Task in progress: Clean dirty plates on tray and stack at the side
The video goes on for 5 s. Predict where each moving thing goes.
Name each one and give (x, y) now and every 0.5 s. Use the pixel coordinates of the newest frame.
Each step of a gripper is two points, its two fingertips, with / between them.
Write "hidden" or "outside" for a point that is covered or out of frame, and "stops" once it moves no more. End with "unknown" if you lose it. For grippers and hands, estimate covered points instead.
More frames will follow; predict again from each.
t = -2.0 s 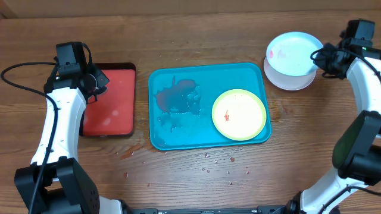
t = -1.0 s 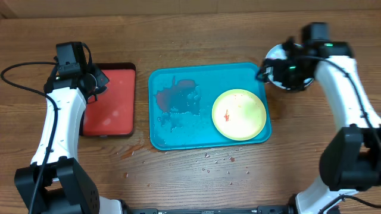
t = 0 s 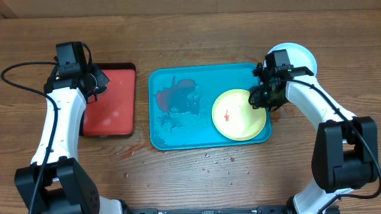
yellow plate: (239, 115) (237, 115) (235, 116) (235, 117) (228, 113) (218, 104) (209, 103) (201, 107) (203, 102) stops
green and pink sponge: (99, 85) (99, 85) (99, 85) (99, 85) (99, 85) (126, 75) (160, 71) (188, 75) (199, 94) (191, 102) (198, 85)
robot's left gripper: (93, 80)/(93, 80) (93, 80)/(93, 80) (93, 80)/(93, 80) (93, 80)/(93, 80) (93, 80)/(93, 80) (119, 67)/(119, 67) (175, 70)/(175, 70) (187, 75)/(187, 75) (198, 95)/(198, 95) (185, 97)/(186, 97) (197, 83)/(197, 83)
robot's right gripper: (250, 104)/(262, 102) (252, 110)/(264, 108) (251, 117)/(261, 116) (247, 122)/(263, 125) (247, 118)/(250, 119) (243, 106)/(243, 106) (226, 106)/(226, 106) (225, 106)/(225, 106) (227, 101)/(227, 101) stops

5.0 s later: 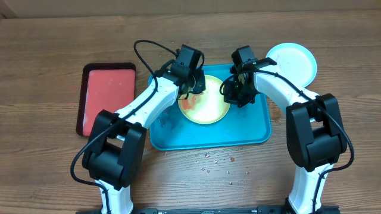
yellow plate: (204, 99) (202, 99) (202, 99) (200, 98) (194, 76) (190, 57) (186, 58) (184, 59) (206, 62) (244, 54) (285, 59)
green and pink sponge: (198, 85) (194, 87) (190, 89) hidden hidden (109, 91) (111, 97) stops
robot's left gripper: (197, 83)/(197, 83) (200, 94)/(200, 94) (175, 85)/(175, 85) (146, 58)/(146, 58) (100, 83)/(100, 83) (104, 93)/(107, 90) (94, 80)/(105, 73) (82, 70)/(107, 53) stops
robot's right gripper: (229, 102)/(229, 102) (229, 102)/(229, 102) (226, 102)/(226, 102) (226, 98)/(226, 98) (218, 69)/(218, 69) (208, 58)/(208, 58) (201, 49)/(201, 49) (193, 47)/(193, 47) (191, 67)/(191, 67) (288, 53)/(288, 53) (314, 74)/(314, 74)

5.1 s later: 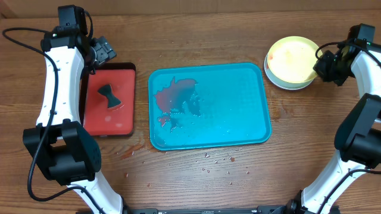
robot's right gripper: (316, 74)/(316, 74) (296, 71)/(317, 87) (299, 74)/(323, 89) (277, 91)/(304, 102) (271, 84)/(298, 91) (267, 95)/(302, 81) (261, 123)/(292, 108) (262, 126)/(293, 113) (265, 124)/(298, 113) (272, 122)/(305, 118) (273, 122)/(306, 118)

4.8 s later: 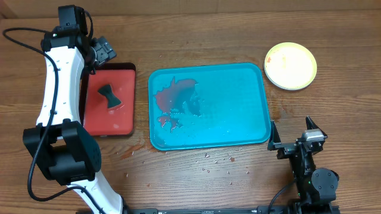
robot's left gripper: (82, 71)/(107, 53) (82, 71)/(107, 53) (82, 73)/(107, 57) (78, 71)/(107, 55) (89, 89)/(122, 84) (96, 115)/(129, 113) (98, 125)/(130, 122) (98, 127)/(131, 125) stops

